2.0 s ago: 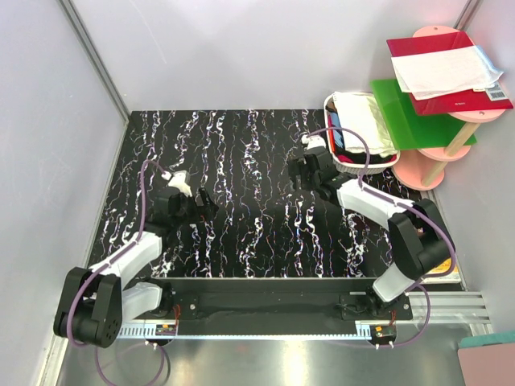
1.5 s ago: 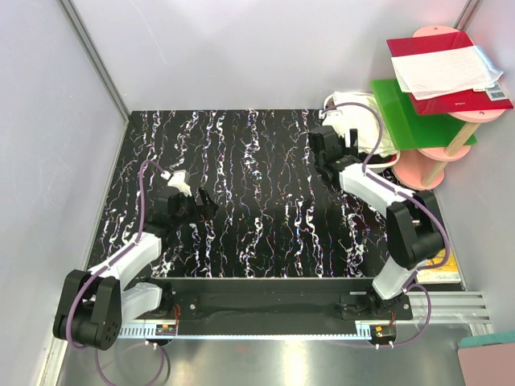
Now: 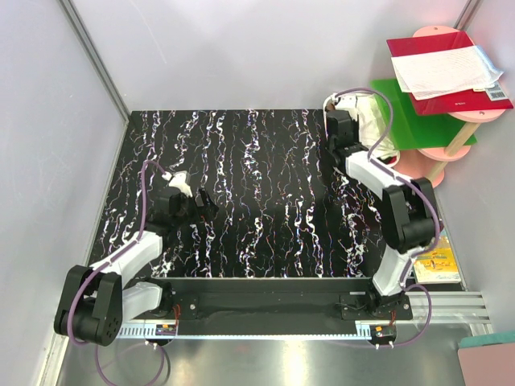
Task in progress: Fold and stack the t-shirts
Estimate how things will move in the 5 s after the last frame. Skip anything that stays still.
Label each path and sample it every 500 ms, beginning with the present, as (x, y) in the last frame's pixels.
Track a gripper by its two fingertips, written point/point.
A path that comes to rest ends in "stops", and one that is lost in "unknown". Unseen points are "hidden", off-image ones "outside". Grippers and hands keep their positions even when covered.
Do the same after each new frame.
white t-shirt with daisy print: (366, 126) (329, 150) (292, 174) (269, 189) (269, 189) (269, 190) (261, 196) (248, 205) (238, 211) stops
robot's left gripper: (195, 210)/(218, 208) (186, 208)/(210, 204) (174, 206)/(198, 197) (189, 200)/(212, 193) (194, 201)/(217, 196) (189, 200)/(213, 195) (175, 193)/(200, 186) (160, 192)/(184, 185) (186, 204)/(209, 197) (215, 206)/(238, 203) (230, 210)/(234, 210)
robot's right gripper: (354, 131)/(354, 131) (314, 119)/(314, 119) (254, 196)/(254, 196) (245, 201)/(266, 188) (268, 195)/(283, 190) (276, 193)/(276, 193) (248, 192)/(248, 192) (189, 243)/(200, 228) (223, 204)/(244, 188) (244, 198)/(267, 187) (249, 201)/(273, 190)

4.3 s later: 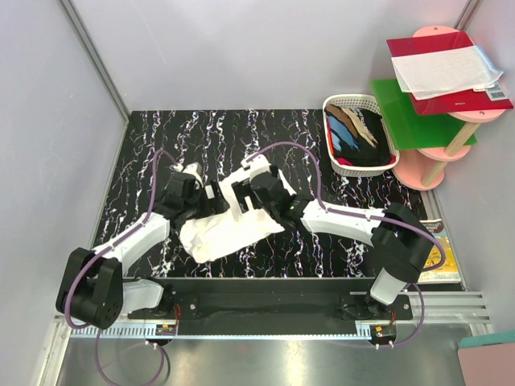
white t-shirt with daisy print: (238, 211) (238, 211) (238, 211) (240, 212) (238, 212) (239, 209) (252, 204) (257, 203) (257, 203) (254, 203) (252, 203)
robot's left gripper: (206, 210)/(229, 205) (221, 208)/(244, 207) (219, 201)/(219, 201) (184, 205)/(184, 205) (153, 211)/(153, 211) (140, 218)/(140, 218) (131, 227)/(149, 209) (170, 218)/(194, 205) (207, 210)/(234, 212) (206, 215)/(206, 215) (189, 192)/(189, 192)
robot's right gripper: (241, 196)/(264, 184) (248, 200)/(272, 190) (253, 203)/(276, 193) (267, 191)/(290, 187) (257, 183)/(274, 179) (276, 173)/(276, 173) (314, 172)/(314, 172) (300, 176)/(317, 178) (302, 169)/(326, 171) (302, 170)/(326, 171) (298, 175)/(320, 176)

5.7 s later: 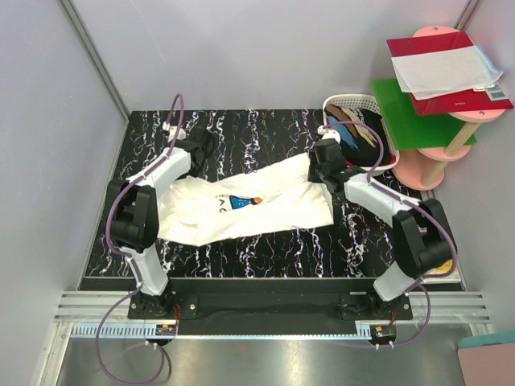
white t-shirt with daisy print: (248, 203) (245, 204) (246, 208) (249, 211) stops
robot's left gripper: (163, 177)/(163, 177) (159, 173)/(159, 173) (156, 173)/(157, 173) (158, 176)/(159, 175) (157, 178)/(160, 177) (153, 180)/(170, 176) (154, 177)/(170, 174) (153, 177)/(170, 174) (152, 177)/(170, 174) (147, 182)/(169, 177) (158, 179)/(159, 179)
robot's right gripper: (312, 172)/(312, 172) (308, 184)/(308, 184) (306, 248)/(320, 251) (295, 217)/(315, 220) (284, 199)/(294, 200) (272, 181)/(282, 182) (277, 176)/(286, 177) (274, 179)/(285, 180) (276, 189)/(276, 189) (294, 182)/(294, 182) (302, 178)/(302, 178)

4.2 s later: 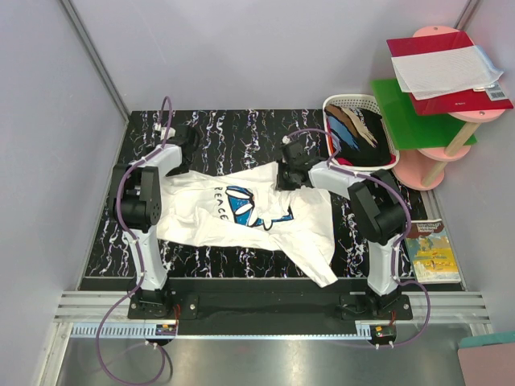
white t-shirt with daisy print: (249, 213) (249, 212) (247, 211) (241, 215) (233, 240) (231, 249) (229, 219) (227, 201) (225, 198) stops
robot's left gripper: (149, 178)/(170, 174) (157, 179)/(158, 179) (162, 178)/(162, 178) (117, 161)/(117, 161) (51, 210)/(51, 210) (59, 199)/(59, 199) (144, 136)/(144, 136) (151, 126)/(151, 126) (145, 130)/(145, 130) (147, 131)/(147, 131) (148, 134)/(148, 134)
robot's right gripper: (278, 189)/(278, 189) (302, 177)/(302, 177) (303, 176)/(303, 176) (321, 150)/(321, 150) (375, 183)/(375, 183) (400, 168)/(400, 168) (301, 127)/(301, 127) (294, 108)/(299, 108) (282, 140)/(301, 141) (267, 133)/(284, 135) (261, 140)/(276, 142)

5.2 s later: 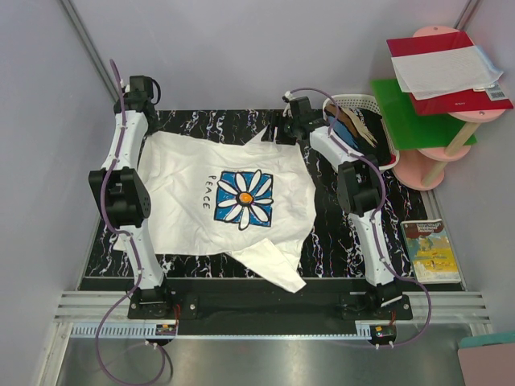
white t-shirt with daisy print: (224, 199) (224, 199) (225, 198) (226, 196) (229, 192) (228, 189) (225, 187) (237, 238) (221, 203) (237, 196) (232, 194)
robot's left gripper: (148, 134)/(148, 134) (149, 136)/(149, 136) (149, 137)/(149, 137) (149, 138)/(149, 138) (144, 136)/(144, 136) (138, 129)/(139, 129) (63, 160)/(63, 160) (56, 197)/(56, 197) (131, 115)/(131, 115) (160, 135)/(160, 135) (147, 131)/(147, 131)
robot's right gripper: (262, 140)/(276, 143) (264, 146)/(276, 148) (273, 156)/(273, 156) (280, 107)/(280, 107) (285, 120)/(285, 120) (292, 119)/(292, 119) (353, 136)/(353, 136) (386, 176)/(386, 176) (304, 105)/(304, 105) (278, 116)/(278, 116) (281, 127)/(281, 127)

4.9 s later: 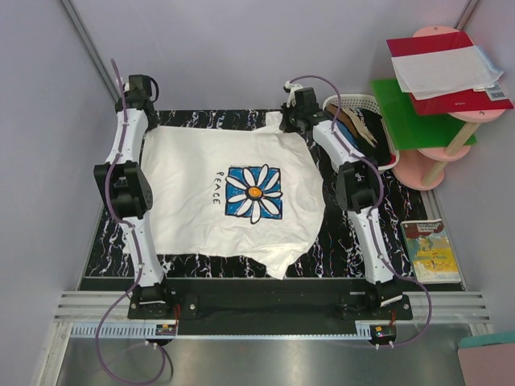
white t-shirt with daisy print: (232, 194) (233, 198) (232, 206) (229, 210) (228, 214) (228, 215) (228, 216) (229, 215) (239, 206) (249, 195) (249, 195)
robot's left gripper: (147, 130)/(148, 130) (146, 147)/(146, 147) (141, 150)/(141, 150) (132, 153)/(133, 153) (118, 172)/(143, 163) (129, 174)/(155, 163) (147, 183)/(172, 174) (154, 188)/(176, 181) (173, 190)/(173, 190) (159, 170)/(186, 159) (164, 182)/(187, 173)
robot's right gripper: (281, 128)/(281, 128) (289, 123)/(289, 123) (291, 166)/(291, 166) (287, 177)/(287, 177) (278, 207)/(278, 207) (266, 213)/(285, 219) (271, 172)/(278, 171) (291, 172)/(291, 172) (296, 158)/(296, 158) (307, 148)/(307, 148) (281, 142)/(281, 142)

